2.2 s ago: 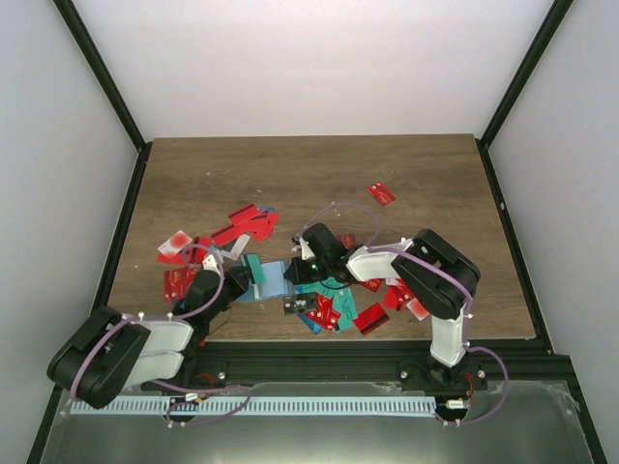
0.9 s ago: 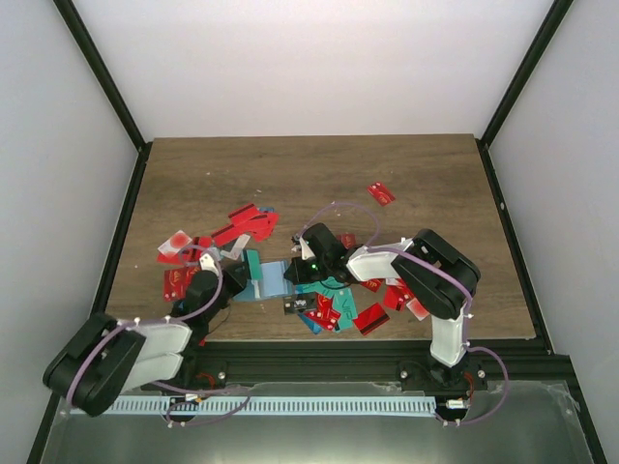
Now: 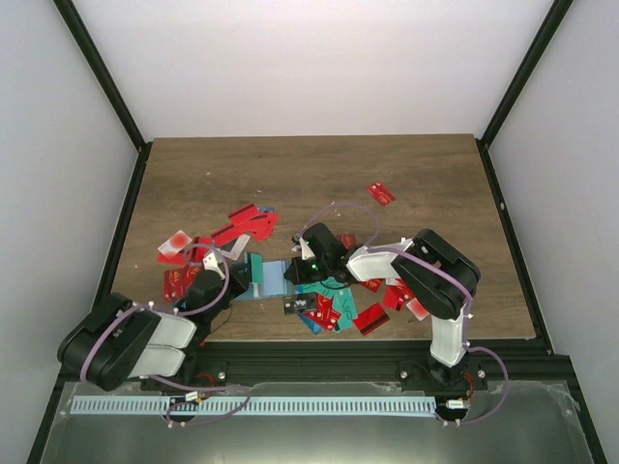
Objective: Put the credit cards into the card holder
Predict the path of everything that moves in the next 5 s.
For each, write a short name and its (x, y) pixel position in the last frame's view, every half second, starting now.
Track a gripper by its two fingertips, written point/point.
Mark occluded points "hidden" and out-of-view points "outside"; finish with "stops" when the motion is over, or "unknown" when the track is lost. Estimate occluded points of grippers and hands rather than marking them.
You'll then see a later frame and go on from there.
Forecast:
teal card with black stripe: (254, 268) (252, 269) (254, 268) (258, 268) (260, 269) (261, 271) (261, 271) (262, 274) (254, 279) stops
robot's left gripper: (249, 265)/(249, 265) (247, 265)/(247, 265) (249, 267)/(249, 267) (253, 266)/(253, 266) (256, 266)/(256, 266) (257, 268)/(257, 268) (258, 269)/(258, 269) (258, 272)/(258, 272) (249, 278)/(249, 278) stops

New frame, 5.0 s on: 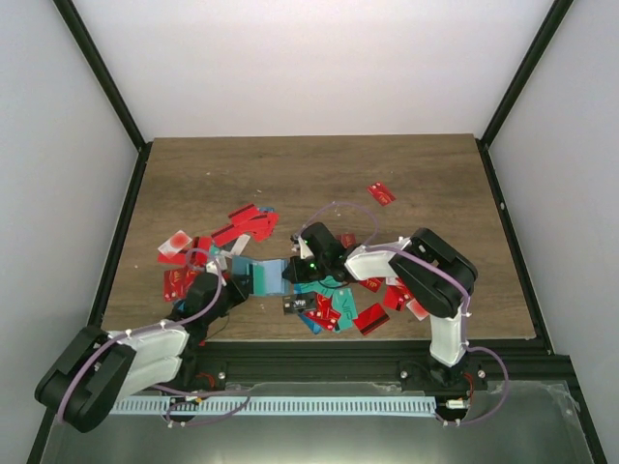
blue card holder: (261, 276) (262, 276) (272, 268) (284, 251) (288, 246) (290, 244) stops
teal card with black stripe: (256, 280) (262, 278) (274, 273) (285, 255) (288, 247) (289, 244) (290, 243) (296, 242) (301, 243) stops
teal VIP card: (318, 284) (317, 282) (326, 272) (335, 258) (338, 255) stops
teal VIP card: (331, 286) (329, 284) (336, 274) (346, 260) (349, 258) stops
black VIP card: (300, 304) (300, 303) (300, 295) (306, 282) stops
red VIP card: (321, 307) (321, 306) (325, 295) (332, 279) stops
robot's left gripper: (252, 277)/(252, 277) (256, 275)/(256, 275) (267, 270)/(267, 270) (279, 251)/(279, 251) (282, 243)/(282, 243) (283, 240)/(283, 240) (283, 238)/(283, 238) (289, 238)/(289, 238) (293, 240)/(293, 240) (287, 248)/(298, 244) (273, 245)/(290, 243)
robot's right gripper: (284, 276)/(284, 276) (286, 273)/(286, 273) (296, 262)/(296, 262) (306, 247)/(306, 247) (310, 243)/(310, 243) stops

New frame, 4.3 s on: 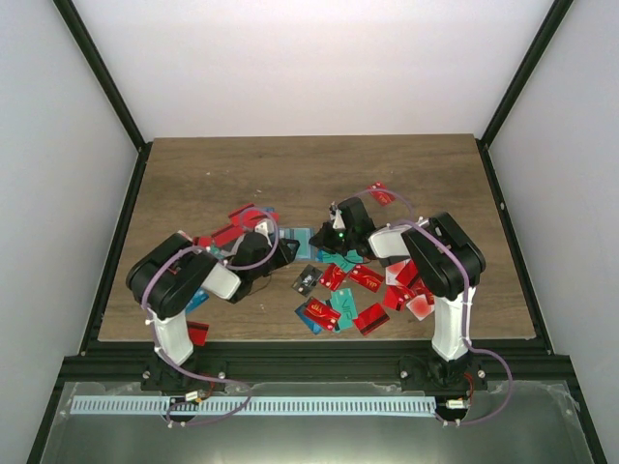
robot's left gripper: (291, 246)/(298, 242) (274, 247)/(292, 243) (284, 245)/(290, 245) (293, 246)/(293, 246) (297, 246)/(297, 246) (297, 245)/(297, 245) (296, 246)/(296, 246) (281, 236)/(282, 235) (257, 247)/(260, 246) (260, 249)/(263, 248) (270, 251)/(275, 250)
robot's right gripper: (310, 243)/(310, 243) (310, 243)/(310, 243) (307, 242)/(315, 244) (308, 243)/(319, 245) (308, 243)/(320, 246) (308, 243)/(317, 245) (304, 242)/(311, 244) (285, 236)/(293, 238) (261, 238)/(271, 239) (258, 242)/(268, 242) (276, 234)/(288, 233)

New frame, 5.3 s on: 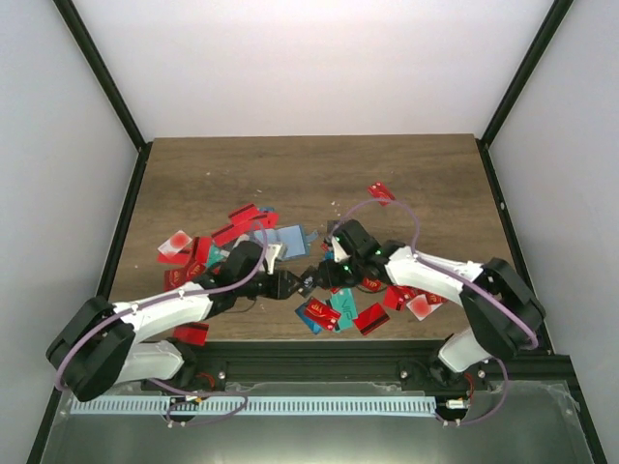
robot's left gripper: (295, 281)/(303, 283) (310, 287)/(319, 288) (326, 269)/(336, 273) (330, 270)/(340, 274) (333, 275)/(341, 278) (338, 291)/(344, 293) (336, 291)/(341, 292) (328, 268)/(338, 270) (336, 261)/(343, 263) (340, 263)/(347, 264) (343, 263)/(348, 264)
robot's right gripper: (313, 281)/(326, 280) (339, 284)/(355, 289) (342, 278)/(355, 288) (340, 275)/(350, 285) (343, 275)/(351, 284) (346, 276)/(352, 284) (345, 277)/(352, 284) (369, 251)/(380, 258) (366, 253)/(378, 259) stops

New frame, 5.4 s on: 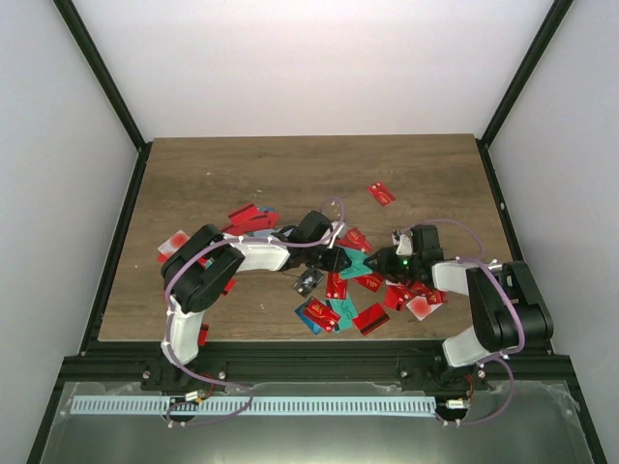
teal VIP card: (353, 258) (349, 256) (348, 255) (349, 253) (342, 231) (330, 225) (322, 221) (312, 226) (316, 244) (308, 241) (293, 233)
robot's left gripper: (344, 262)/(349, 263) (344, 263)/(349, 264) (345, 265)/(350, 266) (330, 251)/(342, 253) (314, 244)/(328, 242) (323, 232)/(330, 230) (322, 225)/(322, 225) (311, 234)/(311, 234) (314, 247)/(314, 247) (279, 233)/(289, 234) (255, 237)/(257, 237)
robot's right gripper: (364, 262)/(371, 267) (359, 268)/(363, 272) (357, 271)/(358, 272) (358, 262)/(359, 262) (352, 236)/(352, 236) (339, 232)/(339, 232) (334, 231)/(334, 235) (330, 230)/(335, 228) (321, 245)/(321, 244) (312, 243)/(312, 243) (293, 233)/(293, 233)

